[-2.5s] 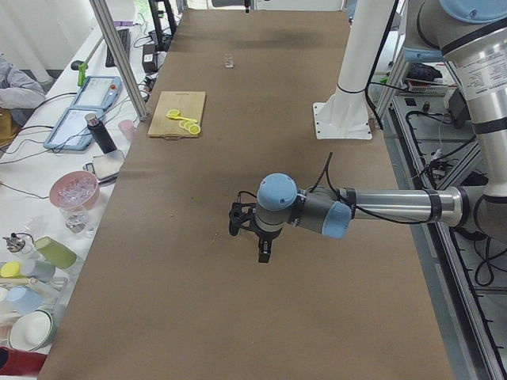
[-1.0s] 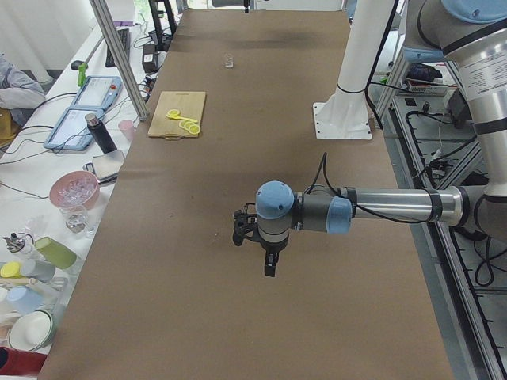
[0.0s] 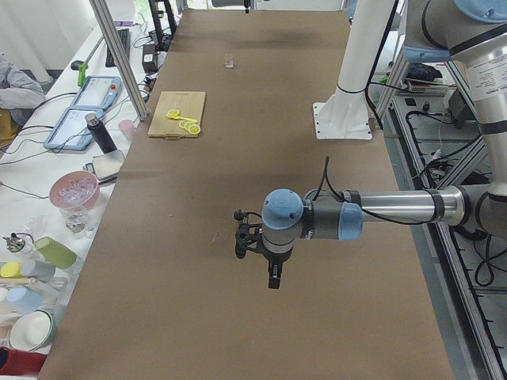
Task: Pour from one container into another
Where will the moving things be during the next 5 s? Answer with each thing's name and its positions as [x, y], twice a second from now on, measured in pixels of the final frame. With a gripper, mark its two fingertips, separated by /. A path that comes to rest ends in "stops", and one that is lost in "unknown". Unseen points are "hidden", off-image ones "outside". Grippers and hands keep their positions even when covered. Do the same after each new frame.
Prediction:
robot's left gripper: [274, 283]/[276, 254] [271, 283]/[274, 253] [269, 282]/[272, 253] [259, 281]/[265, 252] [244, 287]/[251, 259] [233, 285]/[242, 258] [224, 272]/[238, 250] [218, 256]/[236, 238] [214, 250]/[232, 234] [216, 245]/[231, 228] [220, 231]/[235, 215]
robot's right gripper: [249, 15]/[250, 8] [248, 15]/[249, 8] [247, 15]/[249, 8] [244, 13]/[245, 7] [236, 12]/[236, 7] [234, 16]/[233, 13] [241, 24]/[237, 23] [248, 33]/[240, 32] [252, 40]/[242, 39] [253, 39]/[242, 38] [251, 40]/[237, 38]

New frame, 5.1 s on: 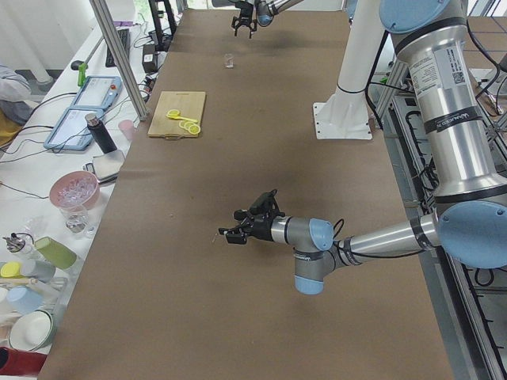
robot's left gripper: [221, 228]/[236, 213] [234, 221]/[247, 204] [249, 220]/[259, 202] [261, 224]/[268, 205] [266, 226]/[272, 207] [264, 227]/[269, 208] [259, 235]/[261, 216] [255, 235]/[256, 216] [248, 235]/[248, 217] [238, 231]/[237, 214] [234, 229]/[233, 215]
robot's right gripper: [249, 41]/[236, 38] [242, 42]/[228, 40] [238, 47]/[224, 44] [234, 51]/[220, 48] [235, 57]/[221, 55] [237, 62]/[223, 60] [238, 63]/[224, 62] [237, 65]/[225, 64] stops

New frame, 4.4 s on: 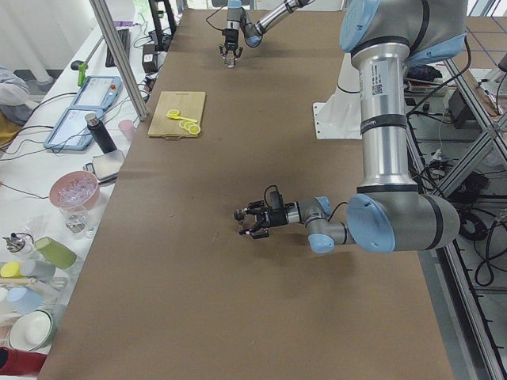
small clear glass cup: [231, 61] [227, 58] [223, 55] [219, 52] [214, 49] [209, 46] [211, 44] [213, 42] [215, 42] [218, 41] [221, 42]
steel jigger: [240, 222] [240, 222] [240, 222] [240, 219] [239, 215] [238, 210] [235, 181] [229, 155] [220, 135] [211, 115] [209, 103]
robot's left gripper: [239, 232]/[239, 215] [234, 230]/[233, 214] [234, 230]/[233, 216] [234, 230]/[233, 218] [233, 227]/[233, 221] [231, 212]/[230, 207] [228, 185]/[228, 181] [226, 160]/[227, 156] [223, 137]/[224, 134] [206, 119]/[207, 116] [202, 106]/[204, 104]
robot's right gripper: [235, 66]/[227, 65] [234, 65]/[226, 64] [229, 62]/[221, 60] [223, 57]/[215, 56] [216, 55]/[208, 53] [214, 51]/[205, 50] [215, 49]/[207, 48] [217, 49]/[208, 48] [217, 48]/[209, 46] [222, 47]/[213, 46] [228, 49]/[219, 48]

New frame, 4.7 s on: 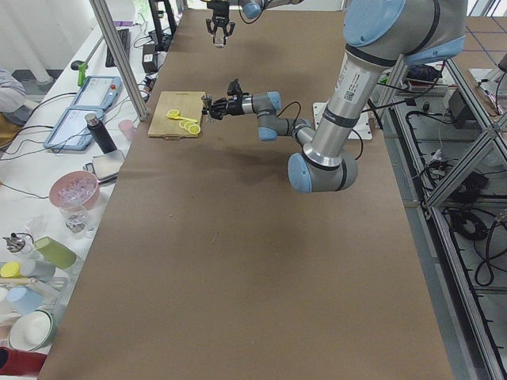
small clear glass cup: [219, 40] [222, 43] [225, 46] [221, 49] [218, 52] [215, 55] [216, 57] [217, 59] [218, 59] [220, 58] [222, 57]
steel jigger: [208, 108] [210, 101] [213, 94] [215, 92] [217, 90] [219, 89] [220, 87] stops
robot's left gripper: [203, 114]/[204, 111] [204, 102]/[205, 100] [208, 98]/[210, 96] [212, 96]/[213, 94] [212, 95]/[214, 93] [213, 92]/[215, 91] [215, 89]/[217, 88] [217, 88]/[219, 86] stops
robot's right gripper: [225, 47]/[216, 45] [230, 52]/[221, 50] [230, 53]/[221, 52] [224, 56]/[214, 55] [222, 60]/[212, 59] [221, 62]/[212, 62] [222, 62]/[212, 62] [223, 64]/[213, 64] [225, 65]/[215, 65] [228, 63]/[218, 63] [230, 61]/[220, 62]

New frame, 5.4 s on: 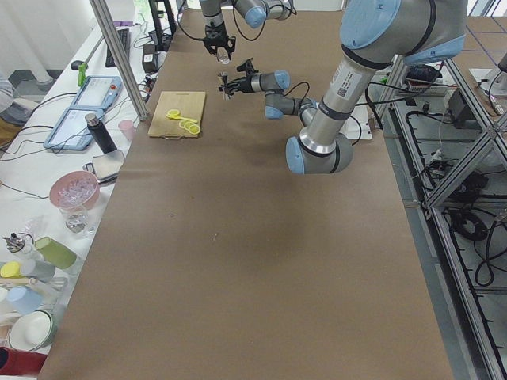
small clear glass cup: [223, 57] [223, 59] [224, 59] [224, 58] [223, 59] [222, 59] [221, 57] [221, 55] [225, 46] [229, 38] [233, 40]
steel jigger: [224, 85] [224, 85] [224, 85] [224, 85] [224, 85] [224, 85] [224, 85] [223, 87] [217, 98] [211, 110] [215, 135]
robot's left gripper: [220, 90]/[222, 88] [220, 90]/[222, 88] [220, 89]/[222, 87] [220, 89]/[222, 87] [220, 89]/[222, 87] [219, 89]/[221, 87] [219, 89]/[221, 87] [219, 89]/[221, 87] [215, 91]/[217, 89] [205, 113]/[207, 111] [203, 147]/[205, 144]
robot's right gripper: [231, 62]/[221, 62] [231, 64]/[221, 65] [231, 63]/[222, 64] [231, 61]/[221, 62] [229, 61]/[219, 63] [228, 62]/[218, 64] [229, 66]/[219, 68] [229, 58]/[219, 60] [231, 47]/[222, 48] [236, 43]/[227, 43] [244, 45]/[235, 45]

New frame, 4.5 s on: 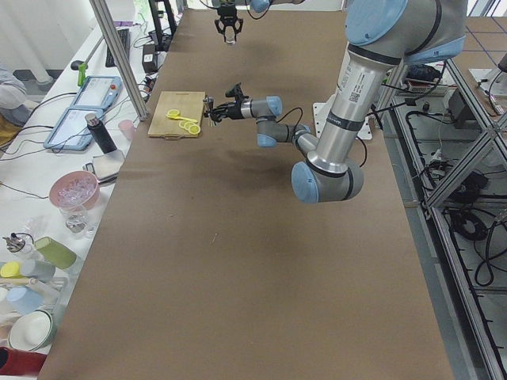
small clear glass cup: [230, 37] [233, 40] [237, 43] [241, 47] [240, 50] [239, 53] stops
steel jigger: [210, 111] [216, 137] [222, 164] [228, 190] [235, 206] [242, 223] [242, 229] stops
robot's left gripper: [205, 116]/[206, 114] [203, 151]/[205, 148] [206, 183]/[207, 179] [225, 197]/[225, 193] [236, 218]/[236, 213] [237, 232]/[236, 227] [235, 238]/[235, 234] stops
robot's right gripper: [236, 43]/[227, 43] [245, 45]/[236, 45] [247, 49]/[239, 49] [245, 53]/[237, 53] [243, 56]/[236, 55] stops

